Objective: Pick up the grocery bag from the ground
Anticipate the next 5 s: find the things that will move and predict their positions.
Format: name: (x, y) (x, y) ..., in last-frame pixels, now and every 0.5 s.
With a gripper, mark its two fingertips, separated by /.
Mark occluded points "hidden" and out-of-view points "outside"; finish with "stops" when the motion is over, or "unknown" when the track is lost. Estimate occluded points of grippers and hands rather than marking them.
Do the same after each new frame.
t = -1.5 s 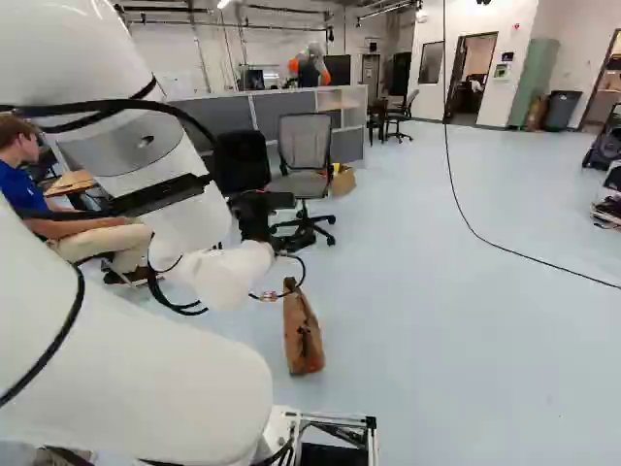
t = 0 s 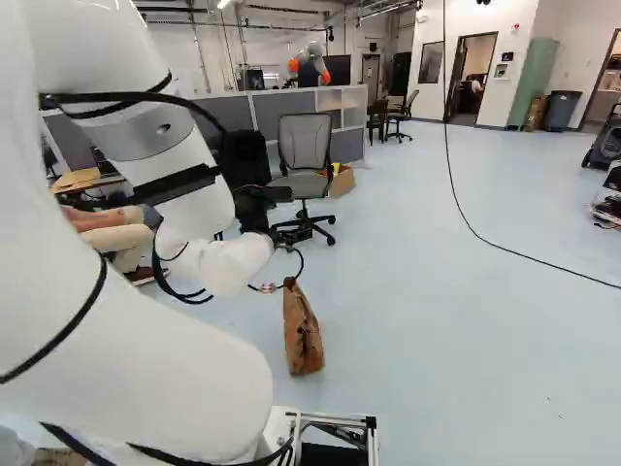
black robot gripper: (243, 233)/(309, 231) (242, 226)/(301, 225) (241, 219)/(293, 218) (247, 220)/(295, 220) (265, 247)/(309, 248) (273, 273)/(309, 272) (278, 287)/(311, 285) (281, 297)/(312, 295) (284, 307)/(313, 305) (287, 310)/(310, 308) (291, 311)/(307, 310)

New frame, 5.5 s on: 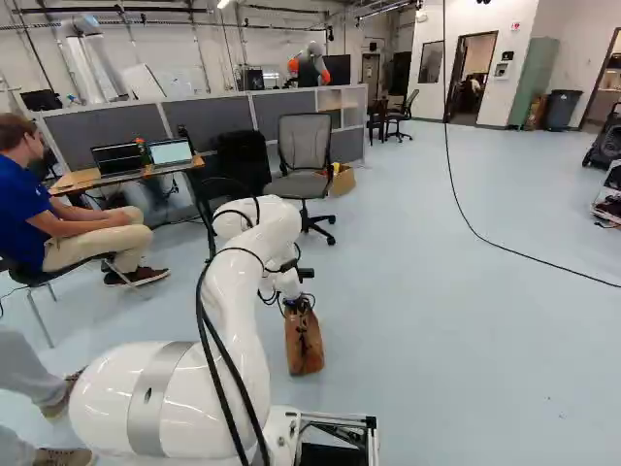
brown paper grocery bag: (304, 331) (304, 331) (303, 326) (303, 316) (301, 305) (300, 294) (299, 282) (298, 267) (296, 255) (295, 250) (296, 247)
black robot gripper: (295, 313)/(303, 312) (296, 314)/(302, 313) (296, 307)/(302, 306) (295, 296)/(301, 295) (294, 286)/(299, 285) (292, 274)/(298, 273) (290, 261)/(296, 260) (289, 247)/(295, 246) (287, 234)/(293, 233) (286, 229)/(292, 228) (286, 225)/(292, 224)

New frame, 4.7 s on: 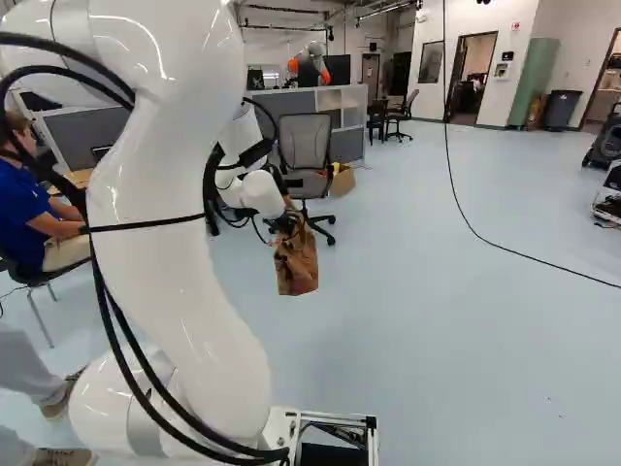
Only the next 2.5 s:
brown paper grocery bag: (295, 249) (297, 245) (298, 242) (300, 239) (298, 236) (297, 233)

